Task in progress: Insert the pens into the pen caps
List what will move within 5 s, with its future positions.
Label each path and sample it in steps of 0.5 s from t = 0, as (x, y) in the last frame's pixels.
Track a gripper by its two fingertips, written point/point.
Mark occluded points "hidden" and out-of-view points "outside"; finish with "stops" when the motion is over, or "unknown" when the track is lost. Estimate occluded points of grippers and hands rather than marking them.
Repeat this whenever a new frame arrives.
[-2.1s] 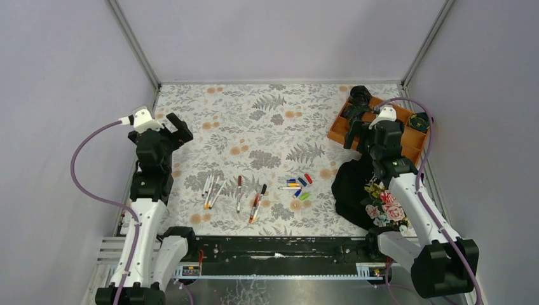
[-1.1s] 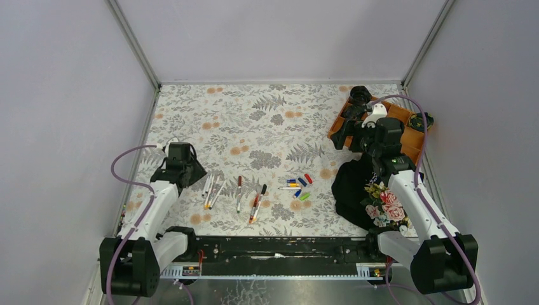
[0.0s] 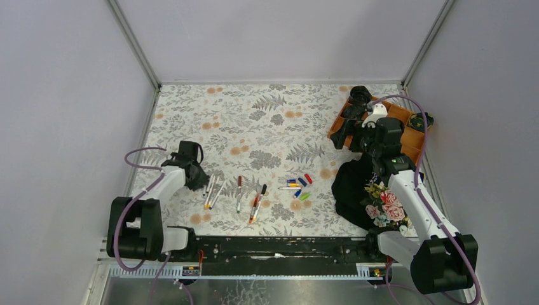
white pen with blue tip: (206, 186) (208, 185) (208, 175) (263, 170) (278, 185) (278, 185) (277, 185) (267, 172) (236, 145) (218, 135) (229, 139)
white pen with yellow tip: (210, 192) (211, 192) (214, 181) (211, 192) hidden hidden hidden hidden (207, 180) stops
robot's left gripper: (203, 184)/(205, 182) (203, 184)/(206, 183) (206, 172)/(206, 172) (265, 169)/(265, 169) (280, 183)/(280, 184) (281, 181)/(281, 182) (279, 185)/(282, 187) (274, 176)/(274, 177) (225, 137)/(225, 137) (226, 138)/(226, 138) (235, 144)/(235, 144)
robot's right gripper: (332, 135)/(352, 136) (332, 135)/(352, 136) (329, 137)/(349, 137) (299, 151)/(311, 152) (280, 165)/(288, 166) (279, 171)/(281, 171) (280, 171)/(280, 171) (281, 169)/(293, 168) (300, 171)/(315, 170) (302, 183)/(310, 183) (295, 188)/(307, 187)

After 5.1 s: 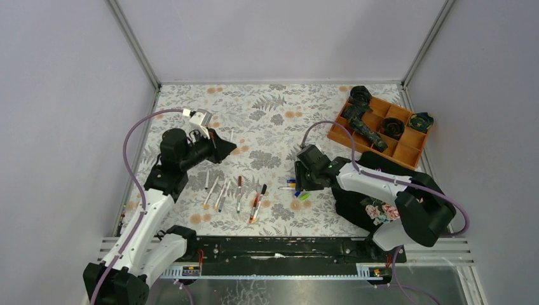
white pen with blue tip: (232, 141) (232, 141) (231, 141) (231, 140) (229, 140) (228, 139) (228, 139) (228, 139) (228, 139) (227, 139) (243, 140)
robot's right gripper: (297, 188)/(307, 187) (295, 190)/(303, 189) (296, 194)/(299, 194) (289, 192)/(290, 192) (280, 220)/(282, 218) (273, 221)/(282, 213) (269, 224)/(278, 219) (272, 228)/(286, 221) (268, 221)/(283, 214) (278, 214)/(281, 213) (290, 189)/(290, 189)

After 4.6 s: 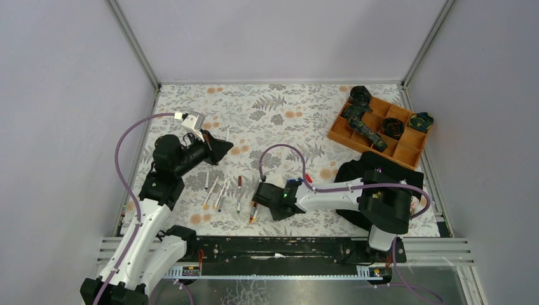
white pen with blue tip: (227, 139) (245, 141) (256, 143) (258, 144) (259, 145) (259, 145) (260, 146) (260, 147) (261, 148) (261, 150) (263, 153)
blue pen cap: hidden hidden hidden (271, 126) (264, 125) (262, 127) (262, 128) (262, 130) (262, 133) (263, 137) (265, 141)
robot's left gripper: (232, 143)/(232, 143) (245, 138)/(245, 138) (261, 147)/(262, 148) (264, 150)/(264, 151) (264, 151)/(264, 151) (265, 151)/(265, 152) (265, 152)/(265, 152) (265, 153)/(265, 154) (265, 154)/(265, 155) (266, 155)/(266, 155) (267, 158)/(267, 158)
robot's right gripper: (280, 214)/(280, 213) (291, 180)/(291, 180) (282, 133)/(282, 133) (271, 124)/(271, 124) (265, 123)/(265, 123) (262, 125)/(262, 125) (262, 127)/(262, 127) (262, 129)/(262, 129) (261, 133)/(261, 133) (263, 136)/(263, 136) (264, 141)/(264, 141)

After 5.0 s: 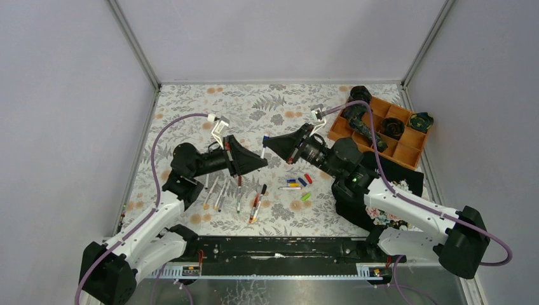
white pen with yellow tip: (207, 180) (207, 180) (207, 180) (207, 180) (207, 180) (207, 180) (207, 180) (208, 180) (209, 178) (211, 178) (235, 175)
robot's left gripper: (267, 158)/(267, 158) (267, 162)/(267, 162) (262, 157)/(262, 157) (260, 151)/(260, 151) (262, 160)/(263, 160) (244, 155)/(254, 158) (205, 165)/(210, 164) (205, 171)/(208, 170) (207, 171)/(208, 171) (210, 171)/(211, 171) (230, 167)/(230, 167)
robot's right gripper: (264, 141)/(264, 141) (263, 146)/(263, 146) (261, 167)/(271, 162) (295, 165)/(313, 161) (299, 177)/(317, 175) (299, 179)/(317, 177) (299, 183)/(317, 181) stops

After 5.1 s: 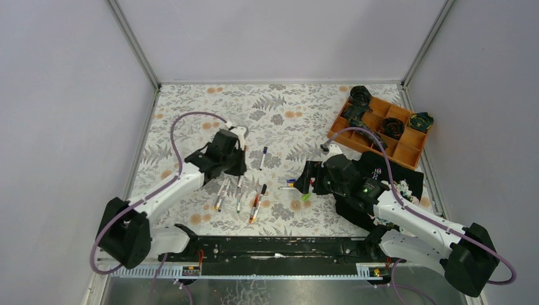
white pen with yellow tip: (242, 174) (265, 182) (272, 184) (275, 183) (279, 181) (279, 183) (279, 183) (279, 181) (279, 182) (269, 173) (241, 147)
robot's left gripper: (245, 168)/(246, 168) (272, 178)/(273, 178) (277, 174)/(278, 174) (278, 172)/(279, 172) (267, 175)/(280, 179) (276, 187)/(281, 189) (282, 186)/(283, 186) (283, 189)/(283, 189) (284, 186)/(286, 187) (277, 179)/(277, 179) (245, 149)/(246, 149)
robot's right gripper: (295, 184)/(311, 184) (283, 176)/(293, 176) (276, 178)/(282, 177) (272, 180)/(274, 180) (279, 178)/(279, 178) (278, 177)/(278, 177) (277, 177)/(277, 177) (276, 168)/(279, 168) (278, 169)/(278, 169) (286, 174)/(294, 174) (291, 184)/(298, 183)

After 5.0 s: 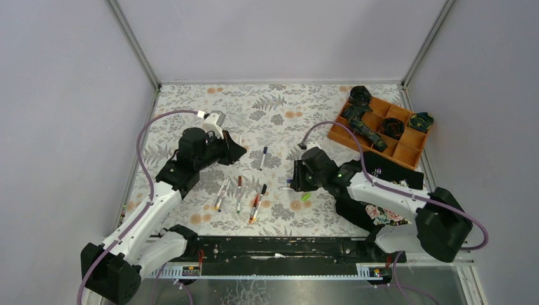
white pen with yellow tip: (241, 147) (241, 147) (241, 147) (241, 147) (241, 147) (244, 150) (257, 163) (261, 167) stops
yellow pen cap: hidden (293, 185) (295, 186) (298, 192) (300, 194) (300, 194) (285, 167) (274, 152) (269, 152) (265, 152) (264, 155)
short white pen: (290, 188) (290, 188) (290, 188) (290, 195) (287, 208) (286, 215) stops
robot's left gripper: (245, 149)/(246, 149) (244, 149)/(245, 149) (244, 149)/(245, 150) (244, 149)/(245, 149) (244, 149)/(245, 150) (247, 154)/(248, 154) (264, 169)/(265, 169) (267, 173)/(267, 173) stops
robot's right gripper: (291, 185)/(298, 184) (285, 178)/(291, 175) (287, 181)/(292, 179) (291, 187)/(296, 185) (292, 191)/(298, 188) (297, 190)/(298, 190) (284, 162)/(284, 162) (273, 142)/(273, 142) (267, 142)/(267, 142) (266, 144)/(266, 144) (264, 148)/(264, 148)

